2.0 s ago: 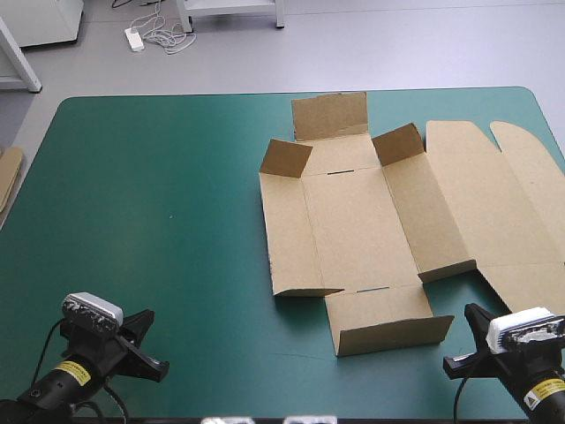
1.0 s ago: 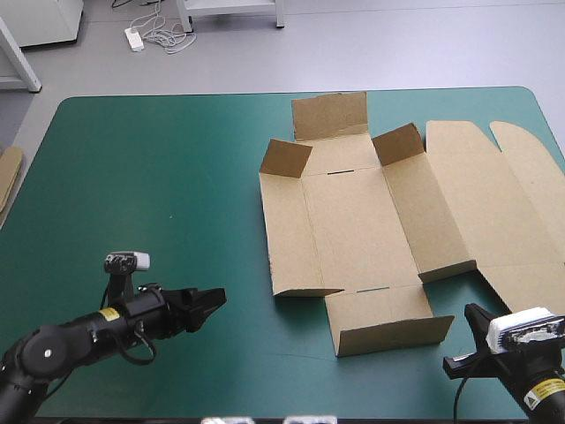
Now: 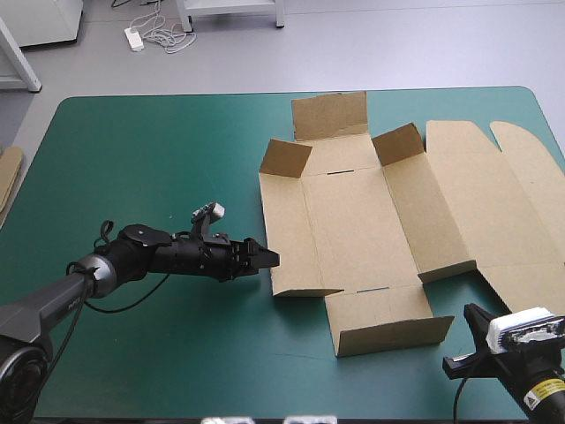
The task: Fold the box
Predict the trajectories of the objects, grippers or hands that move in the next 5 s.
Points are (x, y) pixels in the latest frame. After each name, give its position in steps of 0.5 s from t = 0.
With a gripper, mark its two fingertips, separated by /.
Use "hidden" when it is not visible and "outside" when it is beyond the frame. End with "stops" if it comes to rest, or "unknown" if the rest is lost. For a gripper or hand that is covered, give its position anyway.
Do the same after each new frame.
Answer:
brown cardboard box: (411, 219) (411, 219) (411, 219) (411, 223) (410, 239) (350, 244) (275, 251) (301, 252) (294, 268) (291, 278) (286, 283)
left gripper: (279, 260)/(267, 263) (288, 256)/(275, 261) (293, 253)/(282, 258) (285, 247)/(283, 250) (280, 232)/(278, 234) (227, 210)/(223, 212) (199, 209)/(195, 206) (241, 208)/(237, 203) (237, 203)/(235, 198) stops
right gripper: (466, 309)/(472, 306) (466, 309)/(472, 306) (466, 309)/(472, 306) (468, 308)/(474, 304) (473, 303)/(480, 299) (483, 295)/(490, 292) (480, 296)/(487, 293) (482, 304)/(488, 301) (479, 294)/(485, 290) (462, 232)/(466, 228) (432, 138)/(437, 133)

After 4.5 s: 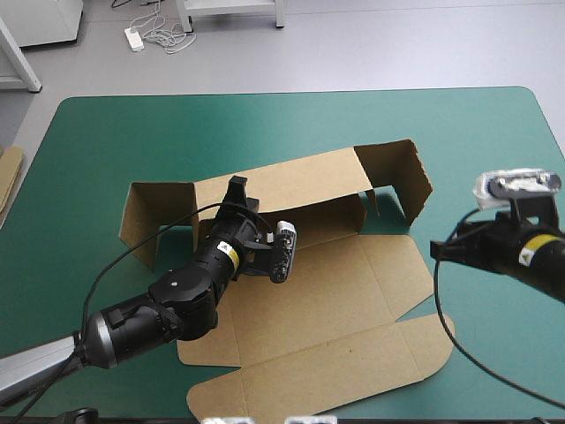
brown cardboard box: (291, 278) (286, 283) (287, 281) (287, 281) (287, 281) (286, 282) (286, 286) (278, 290) (274, 291) stops
right gripper: (461, 229)/(465, 224) (430, 137)/(436, 132) (397, 112)/(402, 109) (390, 125)/(396, 122) (388, 143)/(395, 141) (390, 165)/(396, 162) (394, 190)/(400, 188) (403, 223)/(409, 220) (400, 241)/(405, 238) (397, 259)/(402, 256) (399, 248)/(403, 244)

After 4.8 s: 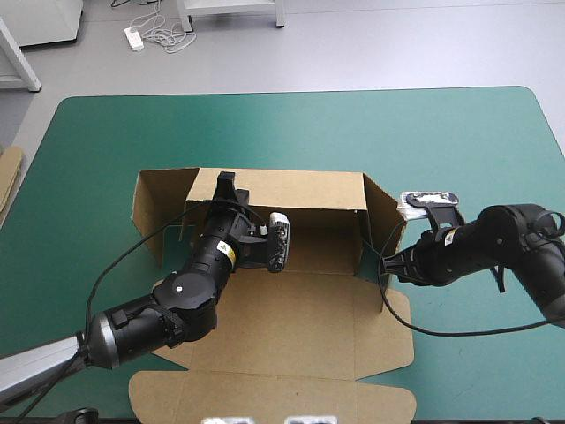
right gripper: (397, 262)/(402, 259) (403, 215)/(408, 212) (405, 181)/(410, 177) (392, 196)/(396, 192) (378, 212)/(383, 208) (366, 226)/(371, 223) (359, 239)/(363, 237) (352, 252)/(356, 250) (338, 247)/(347, 246) (335, 239)/(352, 239) (334, 235)/(356, 234)

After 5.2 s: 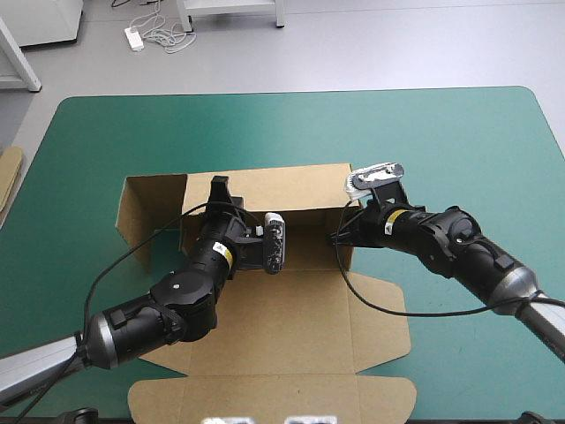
brown cardboard box: (267, 291) (267, 290) (268, 291) (269, 292) (273, 292) (289, 290) (305, 287) (305, 284) (305, 280) (304, 276) (302, 270)
left gripper: (230, 201)/(229, 196) (231, 208)/(230, 201) (209, 190)/(205, 183) (186, 172)/(180, 164) (155, 156)/(149, 151) (104, 147)/(104, 153) (116, 155)/(116, 162) stops
right gripper: (335, 235)/(357, 233) (332, 231)/(345, 231) (332, 230)/(343, 229) (331, 229)/(341, 228) (335, 224)/(344, 223) (353, 209)/(361, 208) (372, 188)/(379, 187) (370, 178)/(378, 177) (368, 168)/(376, 167) (359, 183)/(371, 184) (349, 179)/(365, 178)

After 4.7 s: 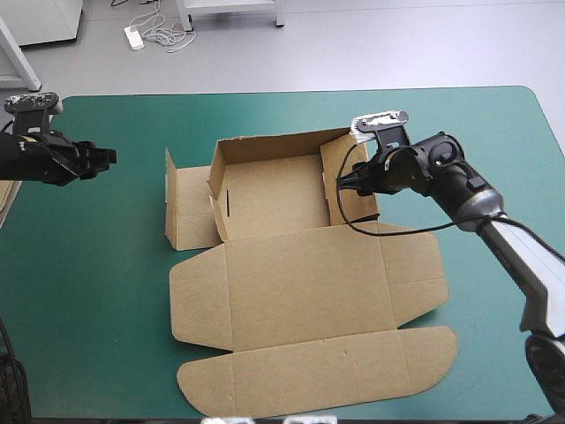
brown cardboard box: (303, 272) (301, 268) (299, 266) (305, 258) (317, 230) (333, 200) (339, 192) (341, 197) stops
left gripper: (116, 154)/(116, 160) (116, 155)/(116, 161) (116, 155)/(116, 162) (115, 153)/(115, 160) (103, 147)/(104, 152) (117, 149)/(118, 155) (159, 148)/(159, 154) (201, 129)/(201, 135) (223, 115)/(223, 121) (236, 113)/(238, 119) (202, 109)/(204, 116)
right gripper: (351, 181)/(365, 181) (347, 177)/(365, 175) (350, 177)/(363, 175) (355, 165)/(363, 163) (375, 132)/(382, 130) (410, 106)/(418, 104) (422, 99)/(429, 98) (414, 103)/(422, 101) (408, 107)/(416, 106) stops

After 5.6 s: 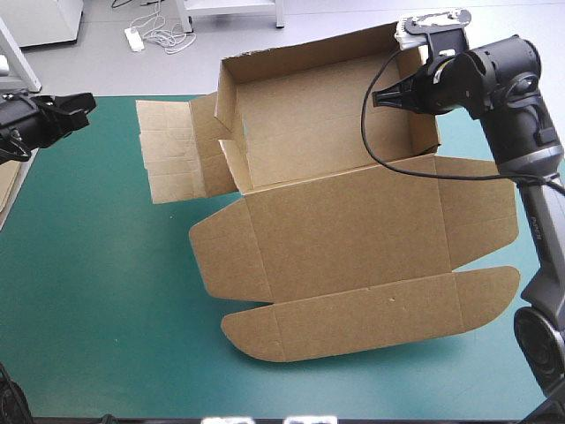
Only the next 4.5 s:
brown cardboard box: (340, 193) (338, 191) (327, 192) (331, 195) (338, 193) (340, 194) (343, 194) (340, 195) (322, 206) (301, 219)
left gripper: (92, 96)/(94, 103) (99, 142)/(102, 148) (130, 144)/(132, 150) (161, 135)/(163, 140) (185, 128)/(187, 133) (202, 120)/(203, 126) (214, 119)/(216, 127) (216, 108)/(218, 116) (221, 106)/(223, 114) (226, 132)/(226, 140)
right gripper: (413, 105)/(421, 103) (417, 102)/(425, 101) (415, 102)/(423, 100) (415, 102)/(423, 100) (418, 101)/(426, 99) (418, 101)/(426, 99) (420, 100)/(428, 98) (417, 102)/(425, 100) (397, 107)/(405, 106) (372, 119)/(380, 117)

